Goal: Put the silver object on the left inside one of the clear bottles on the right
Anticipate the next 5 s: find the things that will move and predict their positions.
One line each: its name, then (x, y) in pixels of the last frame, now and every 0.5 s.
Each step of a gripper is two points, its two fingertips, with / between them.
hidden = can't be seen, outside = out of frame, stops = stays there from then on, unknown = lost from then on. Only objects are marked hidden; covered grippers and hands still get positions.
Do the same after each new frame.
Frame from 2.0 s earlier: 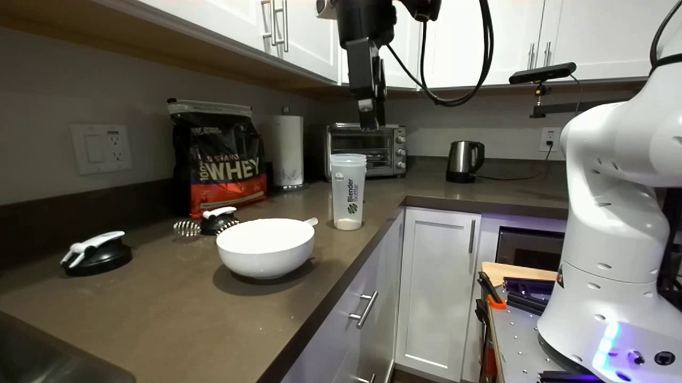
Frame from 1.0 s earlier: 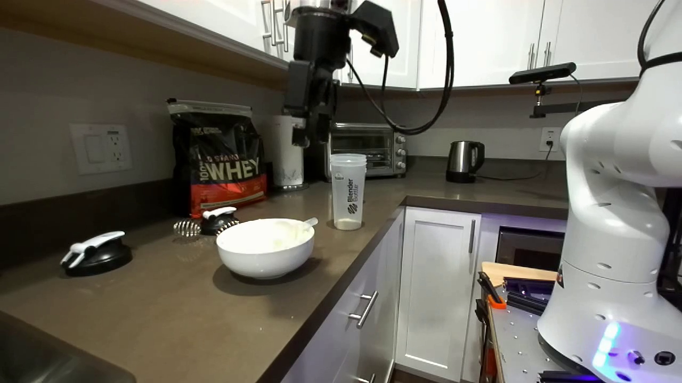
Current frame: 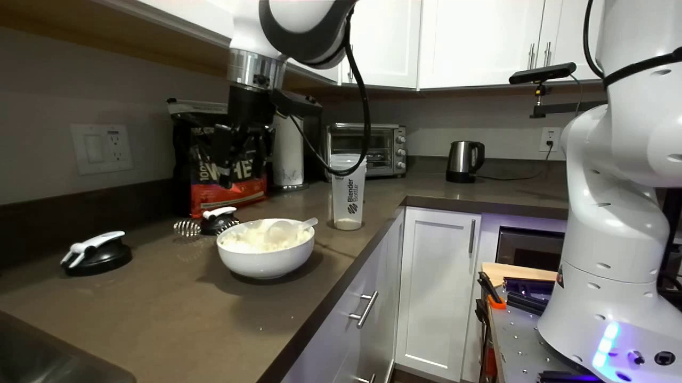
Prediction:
gripper: (255, 179)/(227, 187) (254, 187)/(226, 199) (250, 194)/(220, 208) (246, 199)/(212, 213) (243, 207)/(209, 223) (243, 212)/(211, 230) (242, 218)/(216, 234) (243, 222)/(217, 238) (240, 226)/(219, 239) (233, 230)/(223, 236) (230, 227)/(219, 234)

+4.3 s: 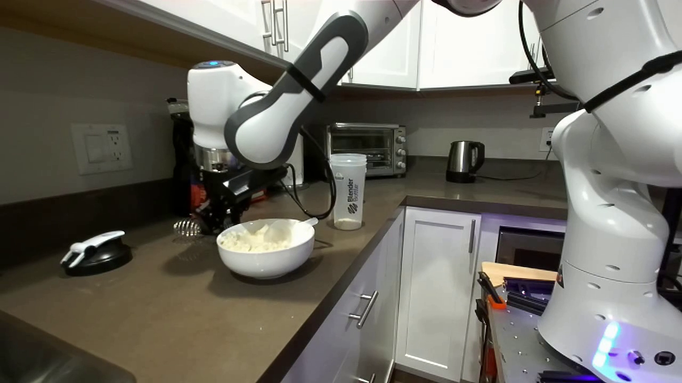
silver wire whisk ball: (227, 230) (224, 224) (222, 219) (222, 213) (232, 204) (241, 191) (249, 179) (258, 167) (269, 157) (281, 150) (295, 145)
gripper: (236, 228)/(221, 238) (232, 229)/(222, 236) (225, 221)/(214, 228) (230, 213)/(219, 219) (240, 205)/(232, 209) (250, 191)/(240, 196) (257, 179)/(247, 183) (266, 167)/(256, 172) (277, 158)/(267, 162) (288, 150)/(276, 155) (301, 147)/(293, 150)

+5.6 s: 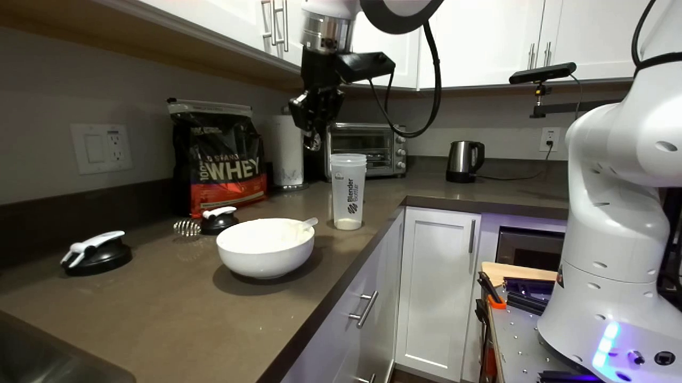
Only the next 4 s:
silver wire whisk ball: (312, 140) (328, 136) (338, 137) (347, 139) (352, 142) (349, 146) (346, 177) (347, 215) (347, 215)
gripper: (319, 141)/(309, 145) (335, 137)/(325, 141) (345, 138)/(334, 141) (354, 139)/(343, 142) (361, 145)/(350, 148) (356, 148)/(345, 151) (356, 143)/(332, 150) (350, 140)/(321, 146) unknown

